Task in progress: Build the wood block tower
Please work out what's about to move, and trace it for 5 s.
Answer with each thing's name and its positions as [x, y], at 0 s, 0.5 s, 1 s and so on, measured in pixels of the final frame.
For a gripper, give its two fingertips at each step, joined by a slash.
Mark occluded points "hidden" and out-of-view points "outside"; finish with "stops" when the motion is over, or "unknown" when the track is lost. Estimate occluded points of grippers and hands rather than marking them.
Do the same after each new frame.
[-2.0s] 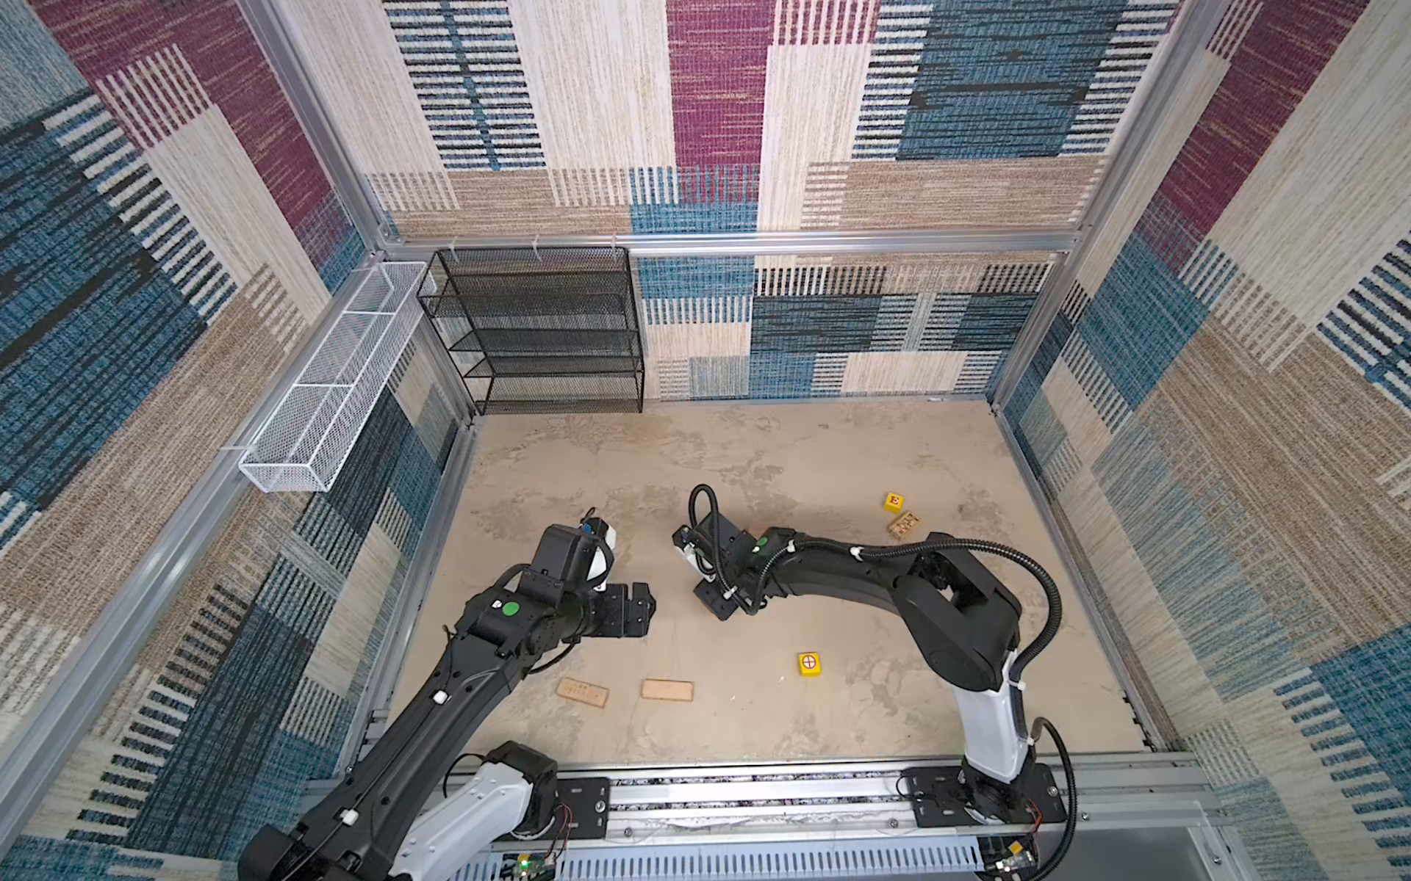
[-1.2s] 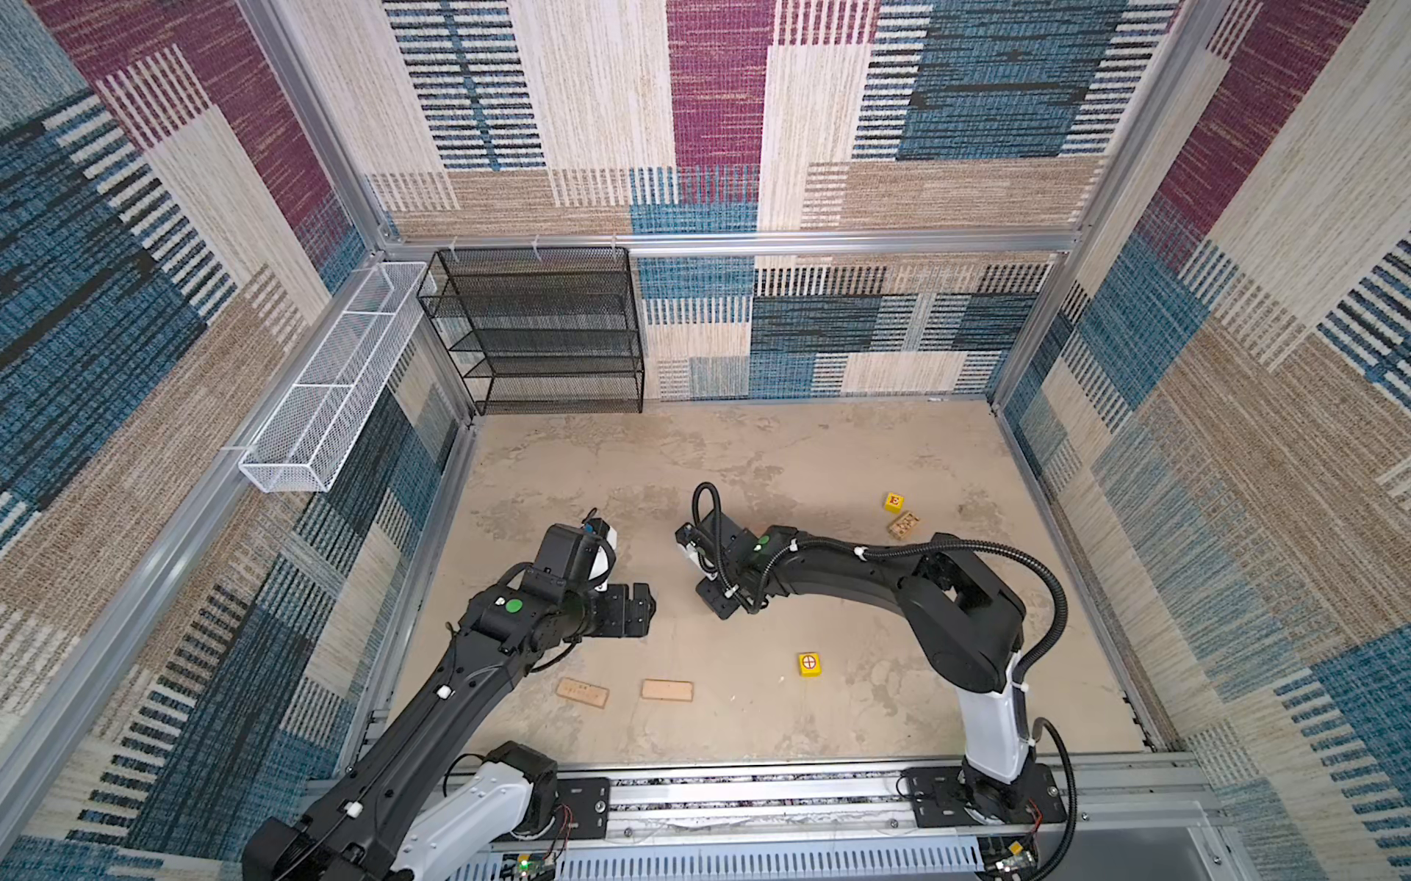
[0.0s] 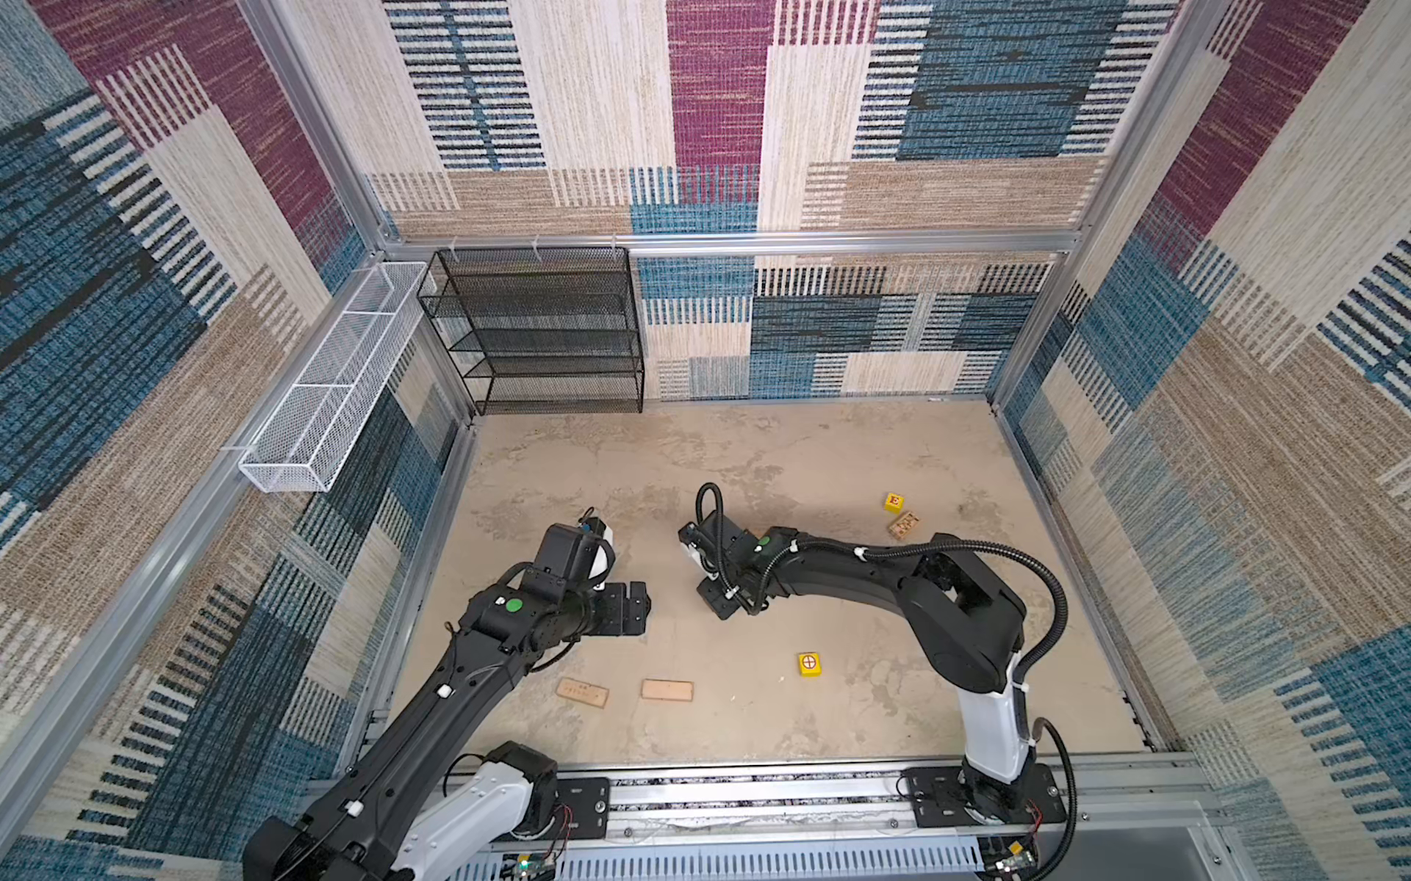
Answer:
robot's left gripper: [592, 605]/[649, 605] [588, 604]/[645, 604] [597, 542]/[652, 545] [672, 486]/[716, 488] [696, 488]/[737, 494] [686, 480]/[729, 491] [697, 498]/[738, 503] stops
robot's right gripper: [712, 597]/[724, 587] [713, 590]/[725, 581] [730, 541]/[744, 534] [787, 525]/[802, 522] [795, 515]/[810, 514] [785, 519]/[800, 519] [768, 518]/[783, 518] [769, 526]/[783, 526] stops

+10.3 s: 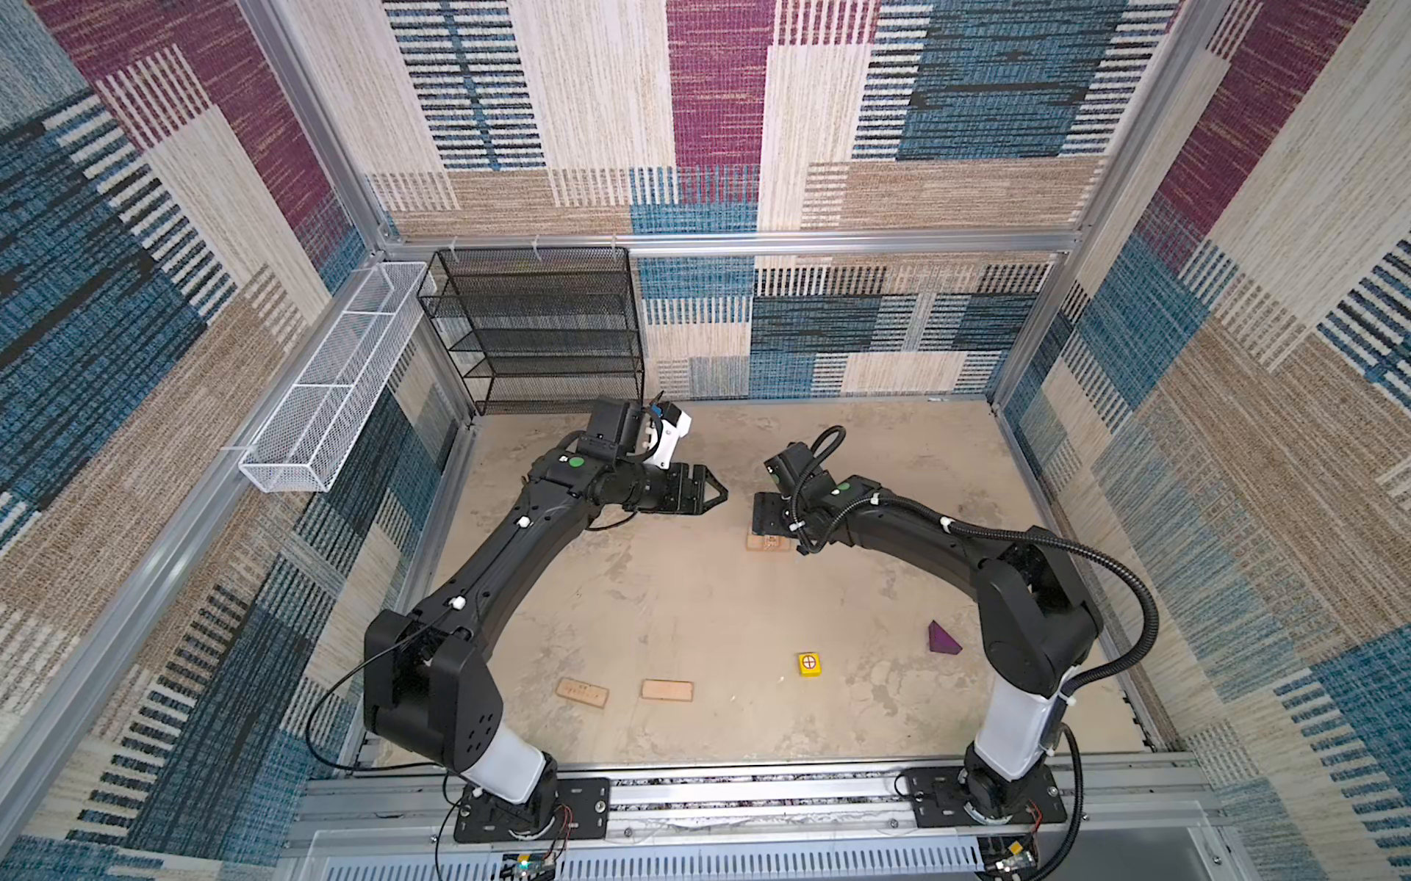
robot's left gripper: [688, 495]/[726, 495] [689, 496]/[726, 496] [690, 497]/[727, 497] [730, 523]/[768, 531] [776, 511]/[816, 525] [807, 526]/[848, 544] [811, 535]/[851, 555] [811, 536]/[851, 556] [805, 529]/[846, 550] stops
robot's right gripper: [756, 517]/[797, 520] [760, 508]/[792, 511] [772, 500]/[809, 508] [852, 494]/[883, 508] [895, 505]/[922, 518] [898, 520]/[923, 531] [894, 519]/[918, 529] [895, 532]/[911, 538] [847, 563]/[863, 565] [836, 569]/[872, 571] [825, 563]/[856, 566]

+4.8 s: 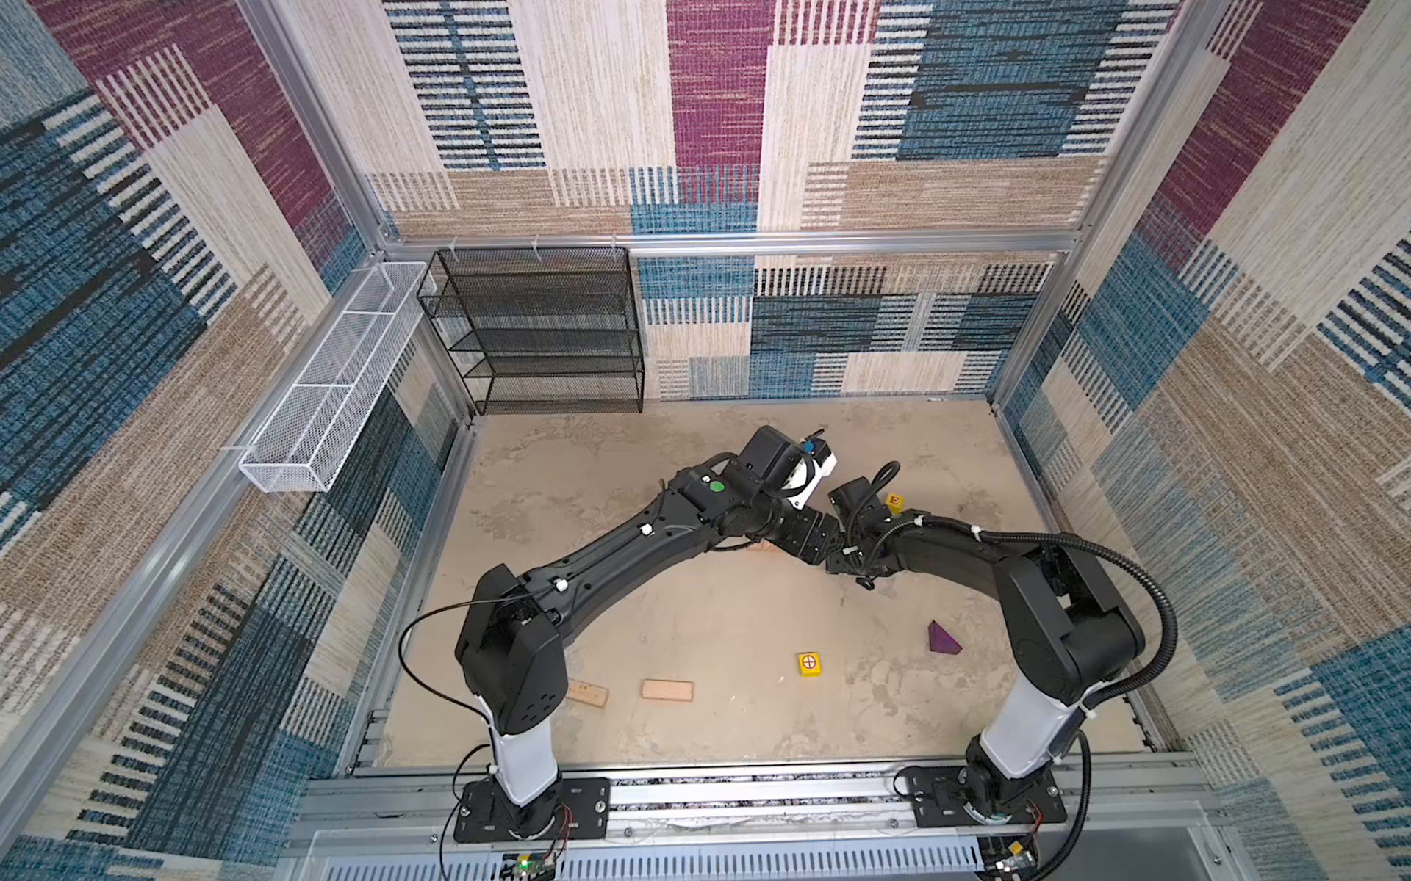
robot's left gripper: [800, 522]/[842, 545] [793, 512]/[836, 536] [793, 510]/[837, 534] [790, 508]/[834, 532] [787, 505]/[831, 530] [783, 505]/[829, 529] [744, 535]/[790, 552] [755, 541]/[798, 555] stops
robot's right gripper: [831, 561]/[863, 563] [821, 577]/[844, 583] [812, 567]/[835, 573] [818, 550]/[844, 556] [826, 550]/[870, 551] stops

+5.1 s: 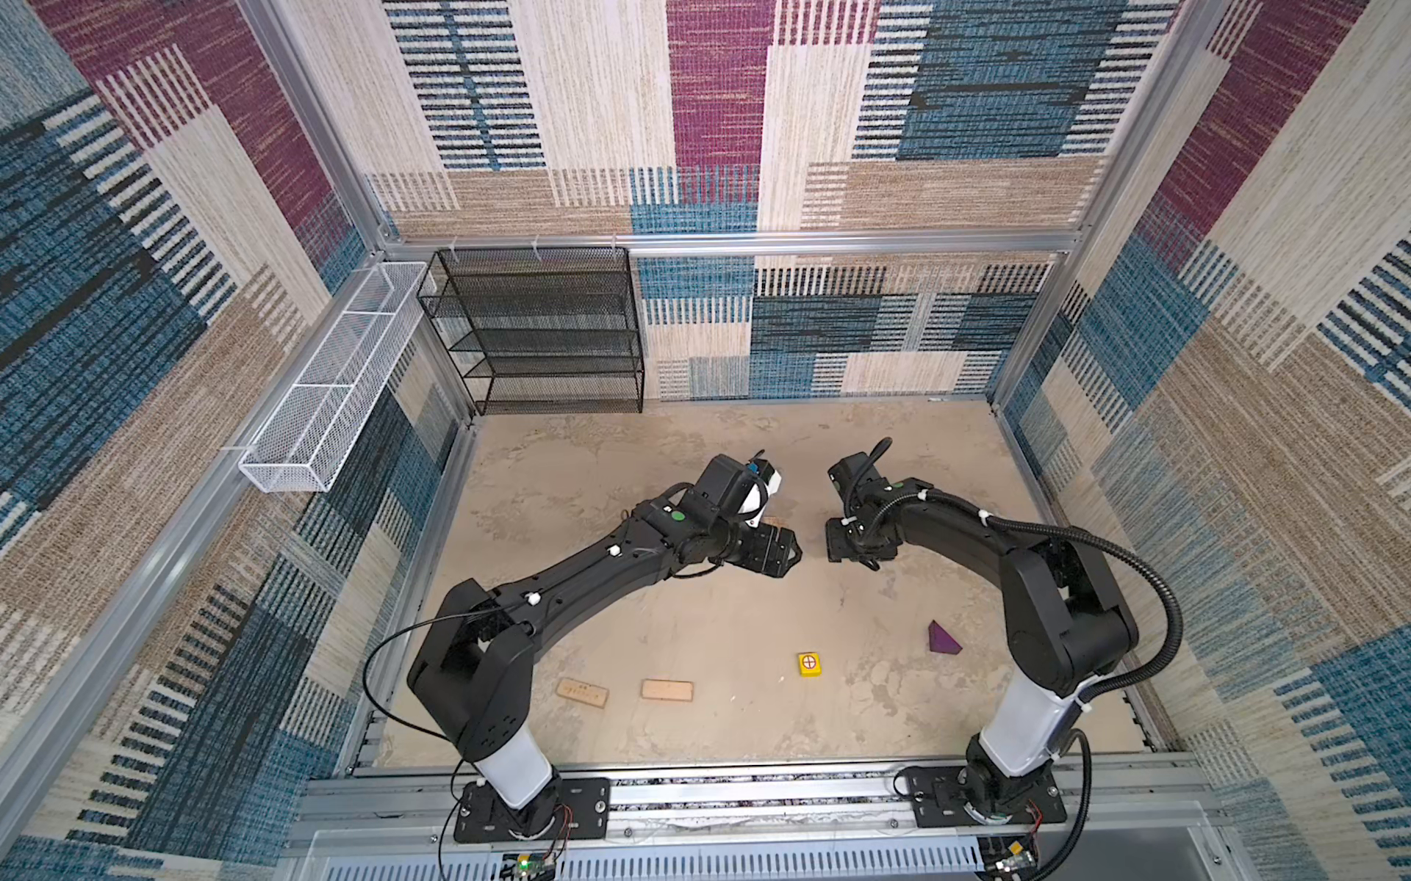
robot's left gripper: [756, 543]/[799, 555] [738, 539]/[781, 540] [732, 530]/[774, 530] [727, 525]/[768, 524] [715, 539]/[754, 528] [711, 537]/[750, 526] [711, 537]/[750, 525] [712, 536]/[750, 524] stops
robot's right gripper: [833, 551]/[864, 551] [807, 523]/[839, 525] [770, 523]/[801, 523] [764, 525]/[795, 525] stops

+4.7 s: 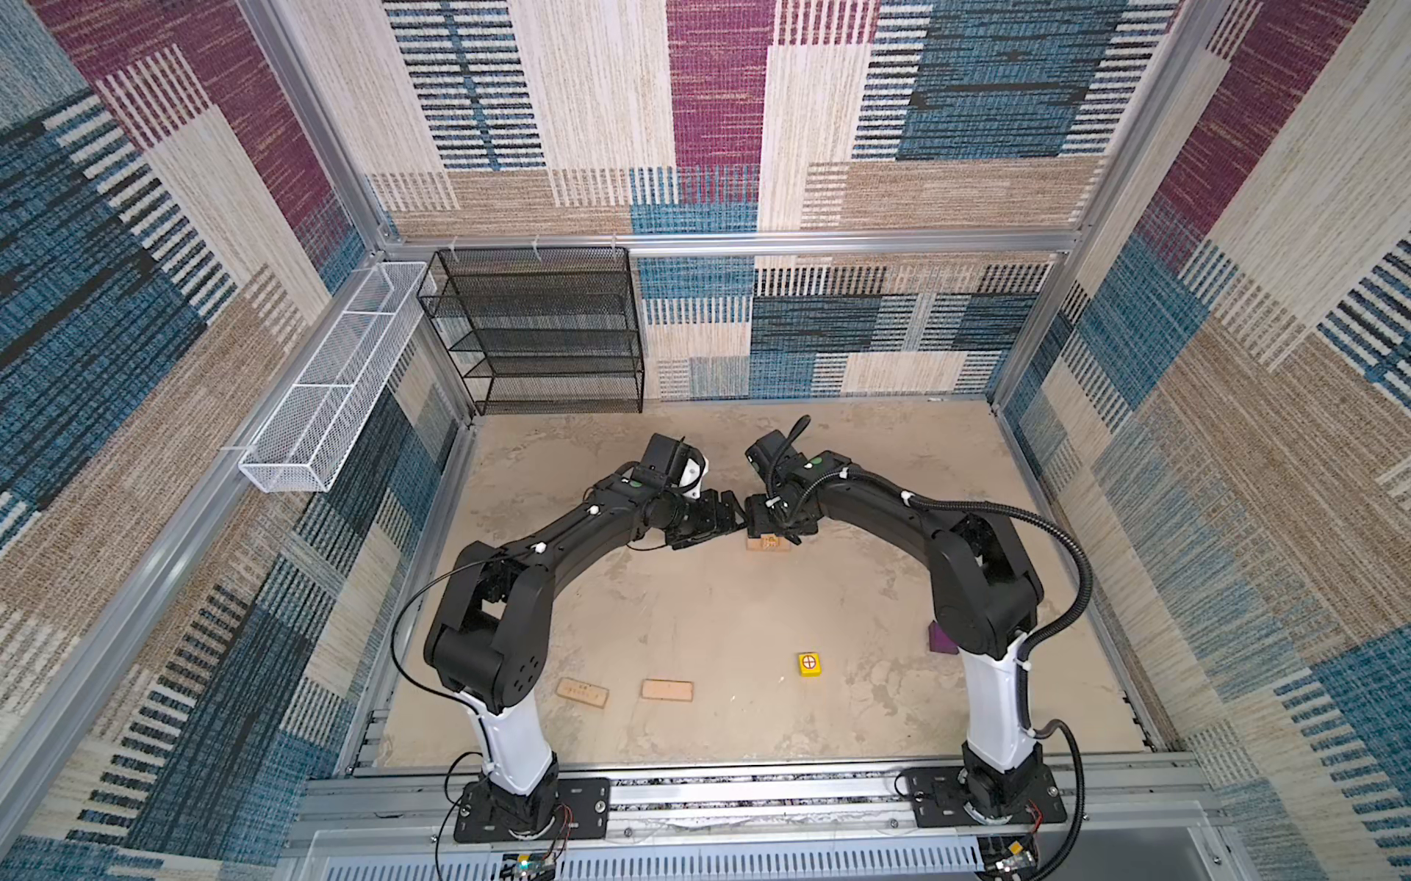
robot's left gripper: [711, 534]/[749, 522] [680, 500]/[720, 489] [656, 481]/[703, 482] [657, 484]/[705, 488] [660, 486]/[706, 490] [657, 485]/[704, 489] [654, 484]/[701, 487] [652, 481]/[698, 485] [646, 480]/[692, 482] stops
robot's right gripper: [752, 528]/[788, 525] [765, 525]/[798, 514] [768, 522]/[777, 493] [769, 529]/[773, 505] [767, 540]/[771, 517] stops

